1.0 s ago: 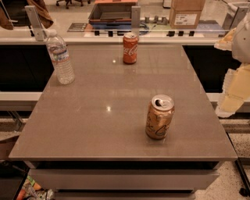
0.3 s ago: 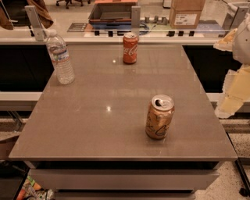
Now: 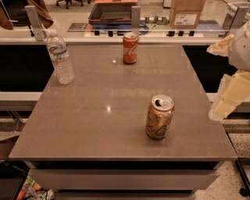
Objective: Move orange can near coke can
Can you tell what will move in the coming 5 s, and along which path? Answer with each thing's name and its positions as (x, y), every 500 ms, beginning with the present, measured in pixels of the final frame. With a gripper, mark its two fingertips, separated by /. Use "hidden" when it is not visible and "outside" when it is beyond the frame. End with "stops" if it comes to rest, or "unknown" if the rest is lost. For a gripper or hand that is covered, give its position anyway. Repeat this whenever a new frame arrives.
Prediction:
orange can: (159, 117) (159, 117) (159, 117) (159, 117) (159, 117) (159, 117) (160, 117) (160, 117) (159, 117) (160, 108) (165, 86)
robot gripper: (207, 50)/(211, 117) (197, 64)/(199, 124) (184, 73)/(186, 129) (174, 75)/(177, 132) (166, 79)/(171, 139) (160, 86)/(164, 140) (156, 94)/(156, 131) (154, 98)/(152, 125) (154, 98)/(151, 125) (155, 89)/(152, 114) (160, 71)/(157, 90)

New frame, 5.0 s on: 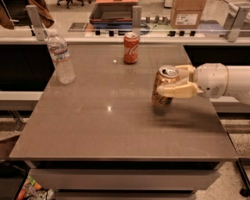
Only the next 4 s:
orange can: (165, 86) (168, 64) (166, 50) (161, 48) (157, 50) (156, 50) (155, 50) stops
robot gripper: (160, 71)/(157, 90) (163, 51)/(160, 65) (161, 38)/(158, 50) (156, 37)/(154, 48) (153, 39)/(150, 48) (152, 40)/(150, 49) (151, 40)/(148, 49) (149, 39)/(147, 52) (148, 38)/(145, 54)

